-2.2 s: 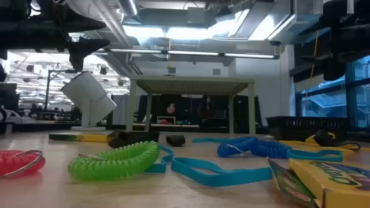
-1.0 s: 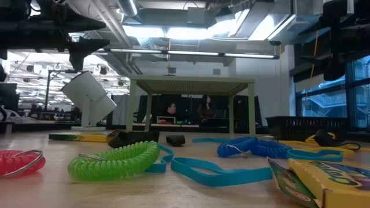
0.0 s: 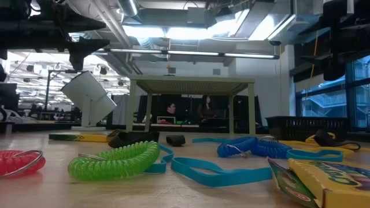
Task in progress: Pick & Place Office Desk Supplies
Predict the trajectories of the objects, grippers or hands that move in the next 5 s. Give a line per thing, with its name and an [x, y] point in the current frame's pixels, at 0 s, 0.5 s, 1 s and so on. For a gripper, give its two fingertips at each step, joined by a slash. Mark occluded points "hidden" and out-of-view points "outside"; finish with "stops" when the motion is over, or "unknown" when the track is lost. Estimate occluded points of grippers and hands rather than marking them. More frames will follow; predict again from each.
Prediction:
robot's left gripper: [110, 42]/[106, 27] [110, 42]/[106, 27] [110, 42]/[106, 27] [110, 43]/[107, 30] [105, 53]/[109, 43] [100, 55]/[106, 50] [96, 56]/[104, 53] [92, 58]/[101, 54] [92, 58]/[101, 55] [99, 54]/[105, 50] [114, 47]/[120, 44]
robot's right gripper: [299, 29]/[300, 51] [299, 29]/[300, 51] [299, 29]/[300, 51] [293, 38]/[302, 53] [293, 38]/[302, 52] [297, 45]/[309, 57] [292, 40]/[302, 51] [292, 38]/[297, 45] [291, 36]/[294, 43] [291, 36]/[294, 43] [289, 25]/[292, 32]

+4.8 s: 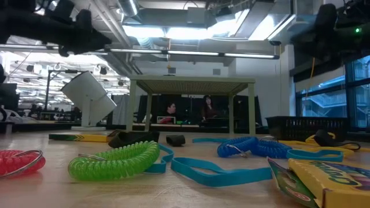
yellow rubber band: [320, 140] [320, 140] [320, 140] [320, 140] [320, 140] [320, 140] [319, 140] [314, 137] [295, 119] [283, 87] [271, 54]
robot's left gripper: [106, 47]/[112, 43] [121, 56]/[127, 51] [122, 59]/[129, 54] stops
robot's right gripper: [291, 33]/[294, 40] [278, 30]/[282, 35] [287, 48]/[285, 57] [311, 83]/[308, 90] [332, 106]/[321, 109] [346, 126]/[331, 125] [334, 130]/[326, 129] [327, 128]/[327, 128] [271, 72]/[271, 72] [259, 48]/[259, 48] [265, 21]/[265, 21]

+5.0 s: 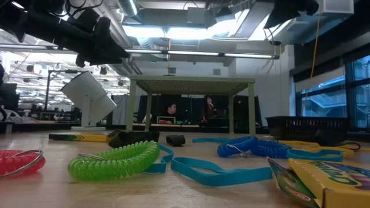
yellow rubber band: [271, 54] [268, 63] [297, 87] [298, 101] [298, 107] hidden hidden hidden hidden hidden hidden
yellow rubber band: [317, 145] [317, 145] [317, 145] [317, 145] [317, 145] [317, 145] [317, 145] [317, 145] [317, 145] [317, 145] [266, 120]
robot's left gripper: [122, 61]/[128, 56] [122, 61]/[128, 56] [122, 61]/[128, 56] [121, 63]/[128, 58] [121, 63]/[128, 58] [120, 69]/[126, 65] [120, 69]/[126, 65] [123, 70]/[128, 64] stops
robot's right gripper: [265, 21]/[265, 21] [263, 30]/[264, 30] [286, 58]/[286, 58] [294, 73]/[296, 72] [296, 72]/[301, 75] [290, 75]/[297, 79] [307, 112]/[313, 111] [307, 130]/[312, 129] [310, 142]/[315, 141] [308, 139]/[308, 138] [267, 87]/[267, 87]

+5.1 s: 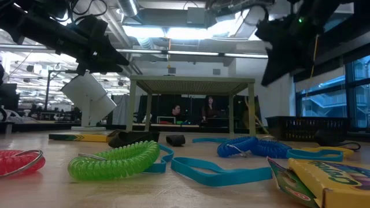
yellow rubber band: [256, 114] [264, 76] [269, 83] [282, 99] [288, 100] [306, 80] [305, 92] [304, 105] hidden hidden hidden
robot's left gripper: [123, 70]/[128, 64] [123, 70]/[128, 64] [123, 70]/[128, 64] [123, 70]/[128, 64] [123, 70]/[128, 64] [122, 71]/[128, 65] [121, 74]/[126, 68] [121, 74]/[126, 69] [121, 74]/[126, 69] [121, 78]/[126, 72] [121, 80]/[127, 75]
robot's right gripper: [263, 78]/[263, 78] [262, 45]/[262, 45] [273, 56]/[273, 56] [302, 72]/[303, 72] [310, 74]/[310, 74] [299, 52]/[299, 52] [301, 74]/[301, 74] [301, 78]/[304, 78] [299, 74]/[305, 77] [301, 84]/[302, 87] [321, 115]/[321, 114]

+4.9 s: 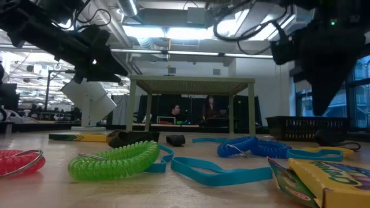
black strap loop: [332, 140] [332, 140] [331, 140] [329, 139] [266, 81] [250, 46] [255, 50] [260, 55] [280, 69] [294, 96] [297, 111]
robot's left gripper: [121, 80]/[127, 75] [121, 80]/[127, 75] [121, 80]/[127, 75] [121, 81]/[127, 75] [122, 79]/[128, 73] [132, 60]/[136, 51] [139, 30]/[138, 21] [138, 22]/[135, 11] [138, 22]/[135, 12] [140, 29]/[137, 19] [143, 37]/[140, 27]
robot's right gripper: [320, 109]/[320, 110] [325, 135]/[325, 130] [321, 138]/[322, 137] [317, 132]/[317, 132] [261, 70]/[261, 70] [248, 35]/[248, 35] outside [229, 3]/[229, 3] [277, 64]/[278, 64] [290, 89]/[293, 89] [288, 90]/[296, 90]

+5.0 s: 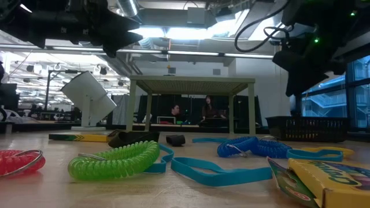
light blue coil keychain: [238, 141] [238, 141] [238, 141] [238, 141] [238, 141] [238, 141] [233, 132] [222, 111] [204, 60] [198, 28] [205, 24]
robot's right gripper: [288, 90]/[296, 90] [261, 64]/[267, 71] [244, 79]/[248, 86] [240, 118]/[241, 117] [234, 132]/[236, 131] [232, 137]/[235, 137] [233, 137]/[234, 137] [221, 111]/[221, 111] [197, 41]/[197, 41] [192, 1]/[192, 1] [195, 4]/[195, 4]

